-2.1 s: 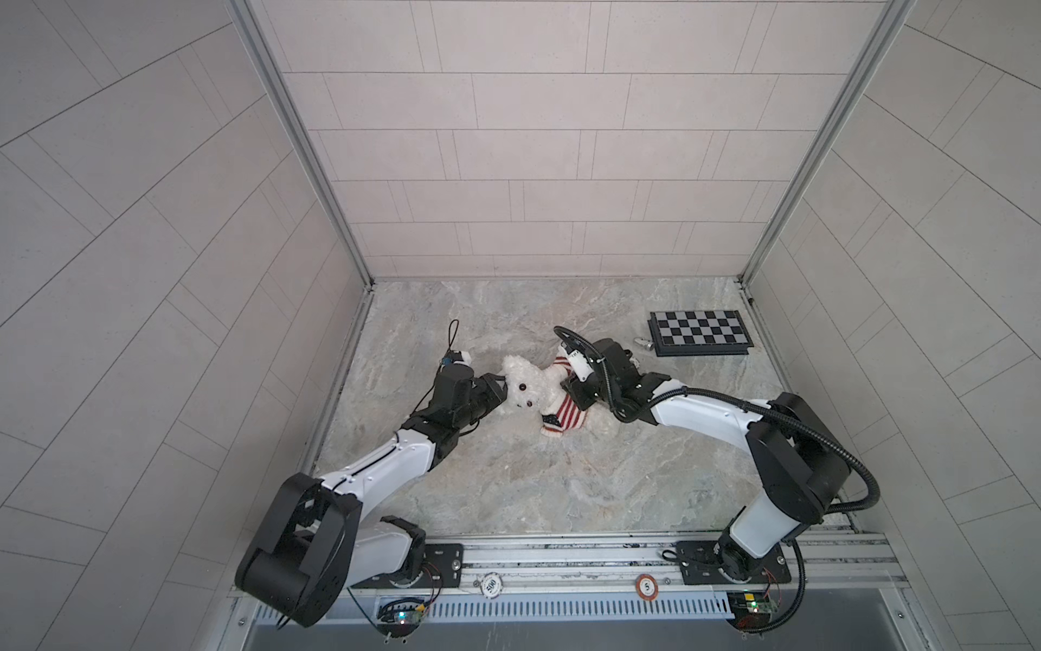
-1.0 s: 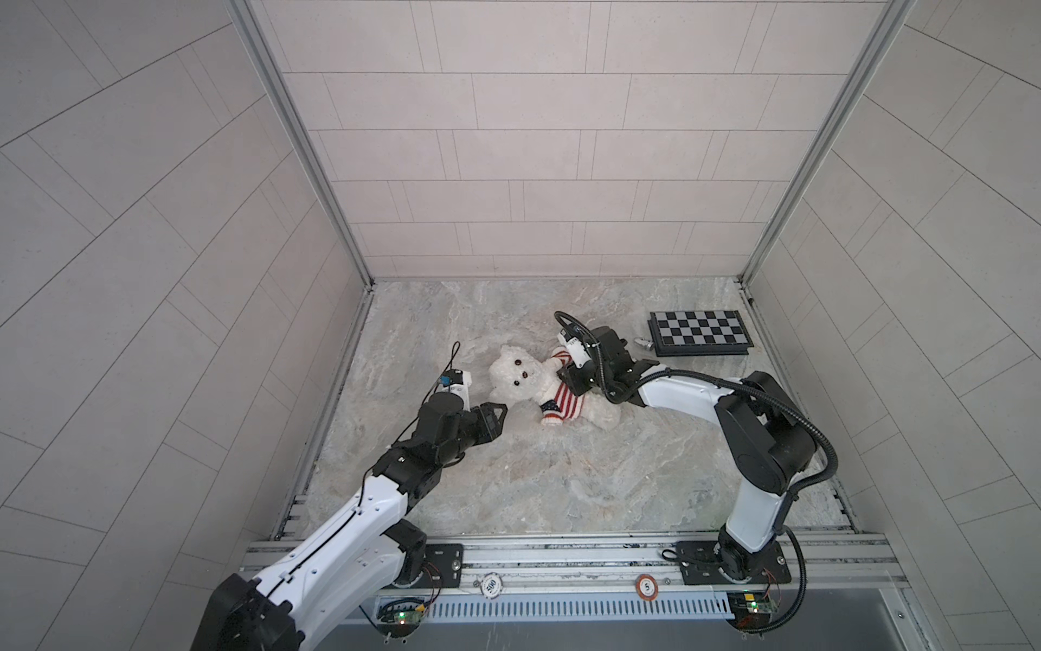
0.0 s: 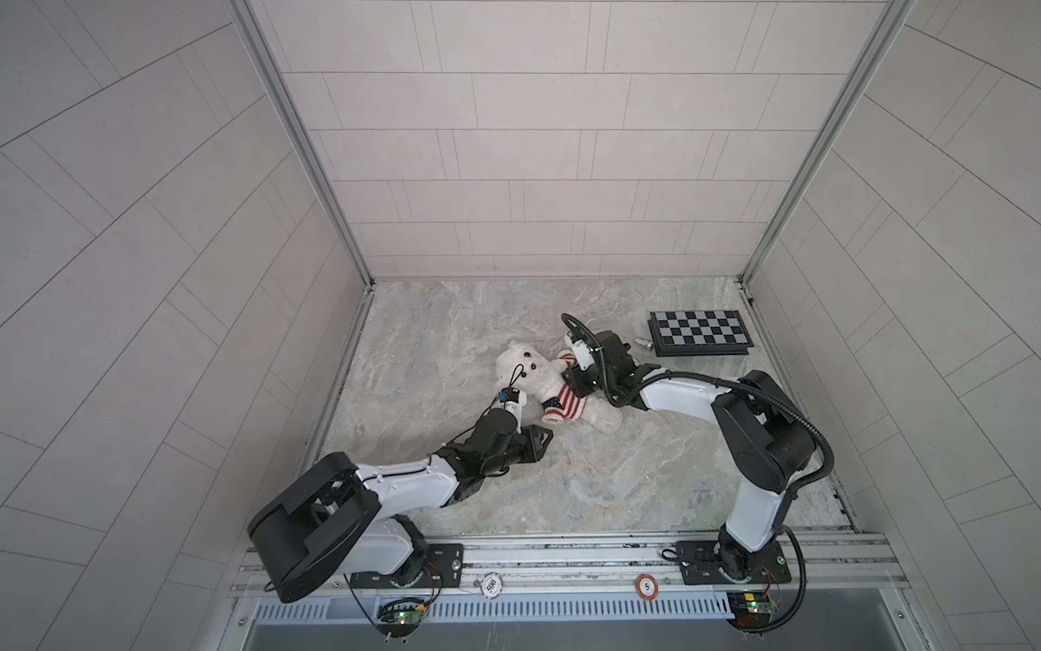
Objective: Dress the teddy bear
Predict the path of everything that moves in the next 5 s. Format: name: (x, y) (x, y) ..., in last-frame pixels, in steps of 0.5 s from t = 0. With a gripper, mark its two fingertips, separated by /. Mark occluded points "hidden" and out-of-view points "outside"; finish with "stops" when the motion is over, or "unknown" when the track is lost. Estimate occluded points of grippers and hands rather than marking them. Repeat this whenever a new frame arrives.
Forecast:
white teddy bear: (551, 382) (560, 397) (564, 402) (566, 404) (567, 406) (569, 410) (573, 418) (575, 421) (576, 418) (576, 418) (577, 405)
red and white striped sweater: (566, 392) (576, 407) (579, 412) (580, 414) (582, 416) (582, 421) (582, 428) (583, 431) (584, 430) (584, 428) (584, 413)
left gripper: (553, 433)/(543, 451) (543, 417)/(535, 436) (558, 444)/(547, 464) (561, 438)/(553, 454) (563, 432)/(559, 443) stops
right gripper: (561, 374)/(568, 368) (573, 389)/(579, 382) (576, 394)/(582, 387) (578, 397)/(584, 390) (580, 399)/(586, 393) (582, 405)/(589, 399) (586, 413)/(592, 407) (588, 417)/(595, 410) (589, 417)/(595, 410) (589, 415)/(595, 409) (594, 443)/(612, 436)

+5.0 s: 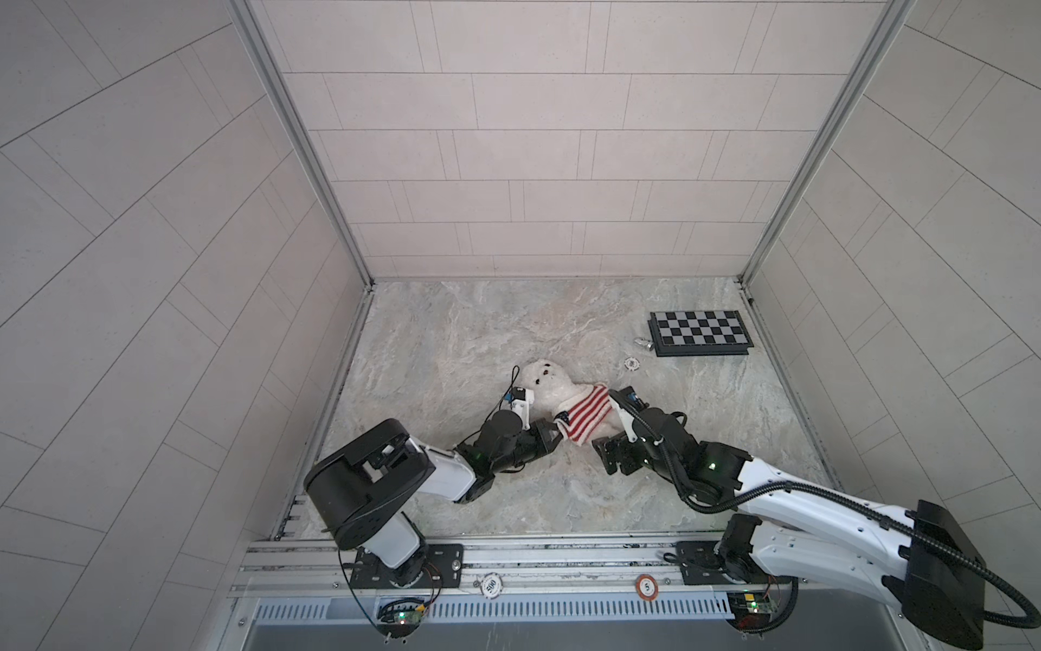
left gripper: (561, 430)/(560, 439) (561, 430)/(560, 439) (564, 434)/(562, 443) (567, 439)/(564, 448) (564, 441)/(560, 450) (569, 441)/(564, 454) (563, 430)/(562, 446) (559, 423)/(558, 441) (553, 427)/(550, 443) (547, 437)/(542, 451) (541, 444)/(538, 455)
right gripper: (594, 443)/(612, 436) (587, 448)/(603, 436) (596, 442)/(608, 432) (605, 437)/(612, 428) (605, 436)/(611, 428) (590, 436)/(596, 430) (585, 438)/(593, 431) (584, 438)/(592, 431) (588, 436)/(596, 430) (595, 434)/(603, 428) (574, 426)/(584, 421)

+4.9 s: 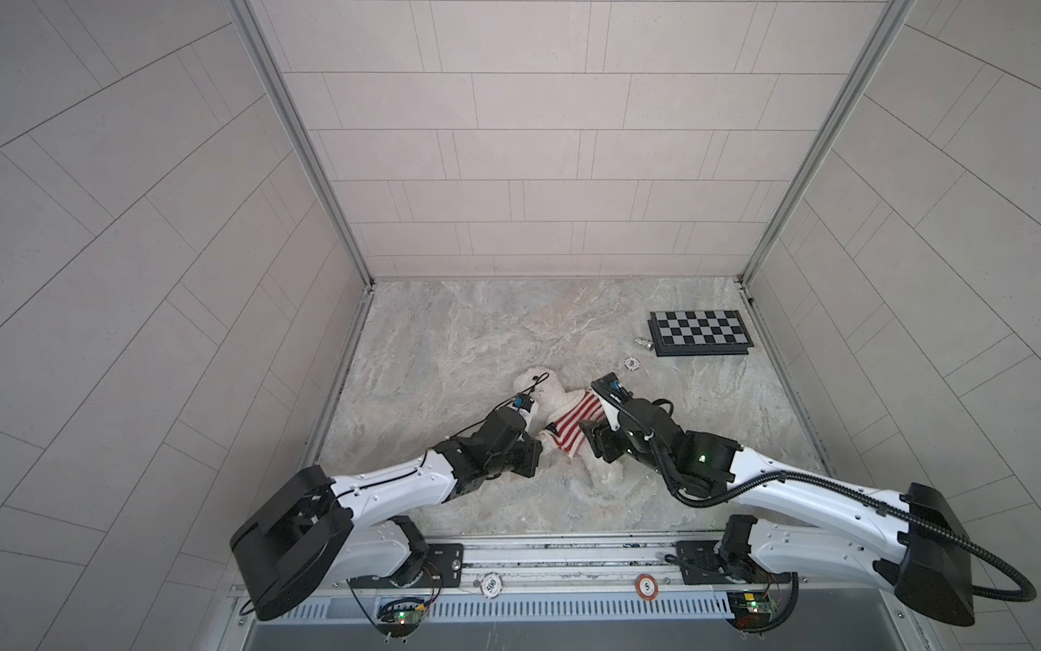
white teddy bear: (576, 422) (574, 423) (577, 424) (579, 425) (577, 427) (577, 428) (574, 430) (571, 431) (565, 431) (560, 431) (556, 431)
left gripper: (542, 443)/(538, 454) (540, 448)/(537, 459) (542, 442)/(539, 453) (542, 437)/(539, 447) (537, 435)/(534, 444) (532, 435)/(528, 444) (529, 434)/(526, 444) (523, 432)/(520, 441) (550, 419)/(546, 430) stops
right gripper: (581, 425)/(590, 420) (545, 431)/(558, 423) (569, 426)/(578, 417) (588, 421)/(593, 411) (590, 419)/(594, 410) (599, 420)/(602, 410) (598, 420)/(601, 410) (608, 418)/(613, 409) (586, 427)/(594, 418) (606, 420)/(619, 413) (601, 423)/(614, 416)

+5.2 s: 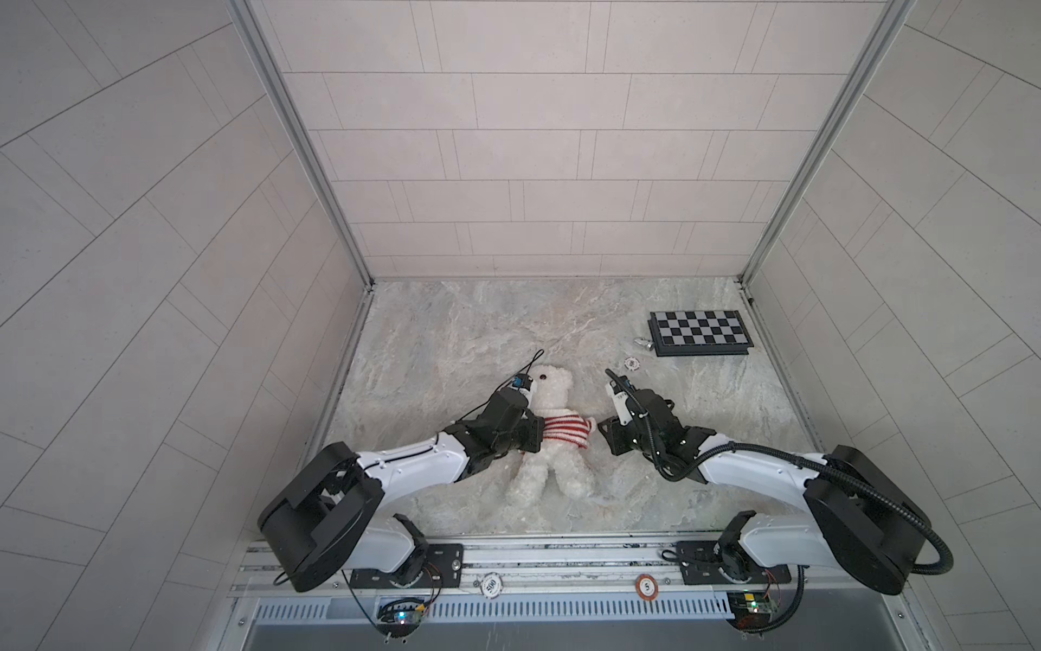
white teddy bear: (555, 431) (548, 432) (537, 434) (531, 438) stops
red and white striped sweater: (563, 430) (555, 432) (542, 437) (536, 439) stops
left gripper: (545, 422)/(542, 433) (538, 423)/(536, 435) (529, 426)/(528, 438) (542, 431)/(535, 444) (528, 430)/(523, 440) stops
right gripper: (597, 425)/(610, 418) (580, 429)/(587, 420) (558, 431)/(566, 425) (559, 433)/(566, 426) (558, 439)/(566, 432) (560, 443)/(568, 437) (562, 447)/(571, 441) (555, 441)/(562, 435) (539, 443)/(549, 435) stops

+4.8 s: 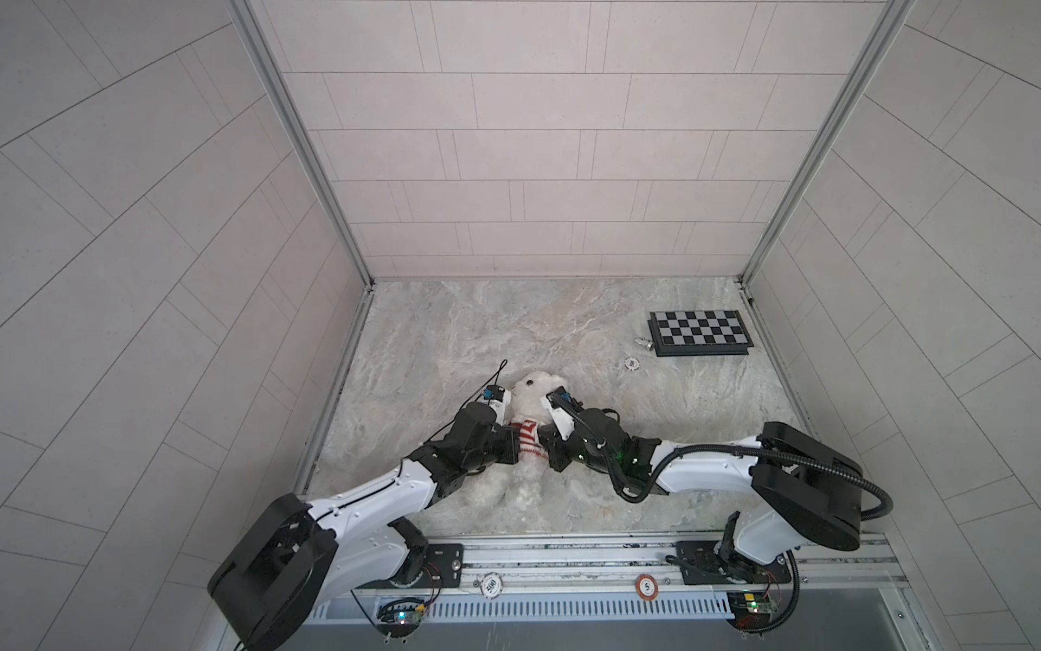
white teddy bear: (527, 438) (531, 439) (534, 442) (536, 438) (540, 431) stops
red and white striped sweater: (530, 438) (534, 440) (535, 444) (538, 441) (542, 435) (543, 422) stops
left gripper: (522, 428)/(519, 439) (521, 427)/(518, 437) (514, 426)/(511, 436) (540, 437)/(534, 450) (548, 434)/(542, 447) (545, 417)/(542, 428) (545, 418)/(541, 428) (545, 420)/(540, 430) (547, 422)/(540, 431) (537, 420)/(532, 430) (554, 434)/(544, 445)
right gripper: (537, 433)/(545, 426) (551, 438)/(559, 430) (558, 445)/(567, 436) (561, 439)/(569, 432) (560, 432)/(568, 426) (553, 422)/(561, 415) (554, 422)/(562, 416) (558, 425)/(566, 418) (561, 426)/(569, 420) (571, 426)/(576, 418) (571, 428)/(577, 420)

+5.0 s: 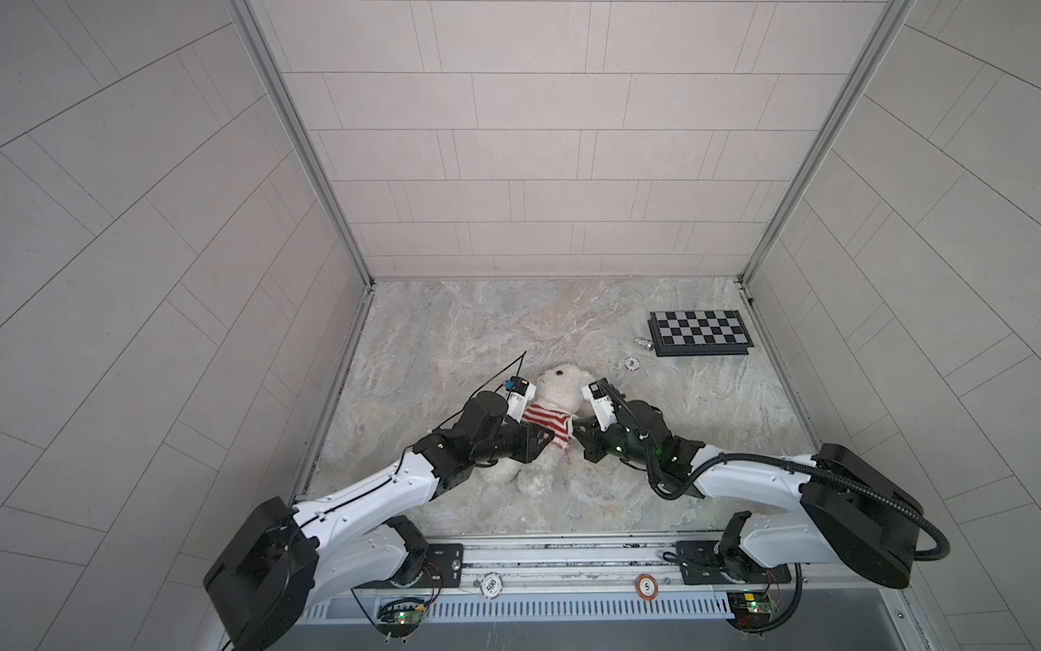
left gripper: (555, 435)/(545, 446) (547, 432)/(541, 442) (535, 423)/(529, 433) (528, 420)/(523, 430) (532, 421)/(527, 430) (538, 422)/(532, 431) (538, 422)/(531, 431) (530, 422)/(525, 431) (524, 423)/(521, 433) (538, 433)/(532, 443) (543, 444)/(537, 456)
right gripper: (571, 428)/(577, 420) (572, 429)/(579, 421) (574, 438)/(581, 432) (574, 442)/(582, 434) (558, 453)/(569, 443) (539, 465)/(553, 455) (557, 476)/(566, 462) (574, 441)/(583, 435) (577, 414)/(587, 409) (589, 433)/(603, 421) (576, 435)/(590, 422)

